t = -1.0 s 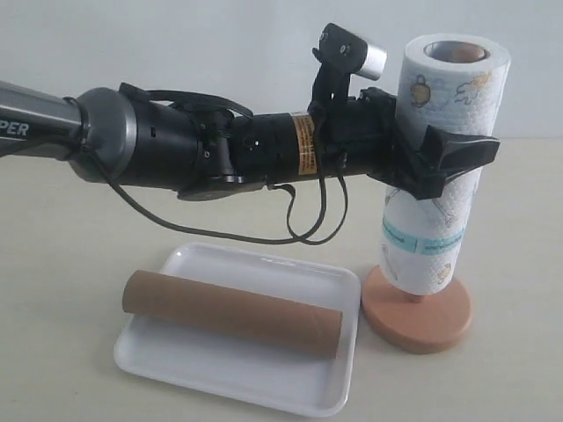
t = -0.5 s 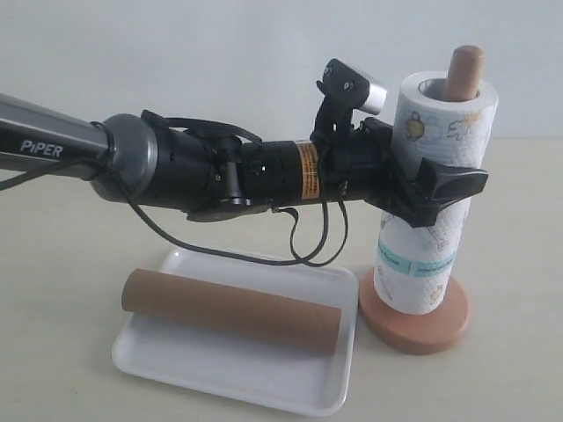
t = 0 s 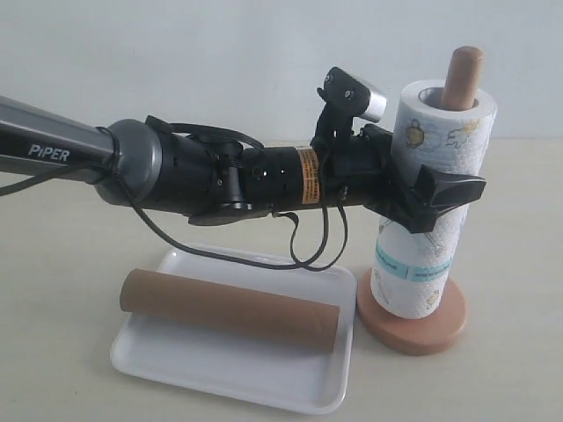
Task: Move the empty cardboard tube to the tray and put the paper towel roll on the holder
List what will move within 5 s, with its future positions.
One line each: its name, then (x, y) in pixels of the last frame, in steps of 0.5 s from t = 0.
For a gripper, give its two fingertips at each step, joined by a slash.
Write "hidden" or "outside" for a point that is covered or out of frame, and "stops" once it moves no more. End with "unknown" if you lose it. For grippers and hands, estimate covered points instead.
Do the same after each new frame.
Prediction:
white printed paper towel roll: (428, 200) (428, 208) (434, 213) (438, 216) stops
robot's left gripper: (437, 150)/(485, 184) (428, 138)/(488, 188) (420, 120)/(459, 190) (343, 107)/(356, 160) (310, 123)/(319, 163) (286, 159)/(286, 190) (281, 163)/(281, 168) (231, 49)/(235, 55) outside outside outside

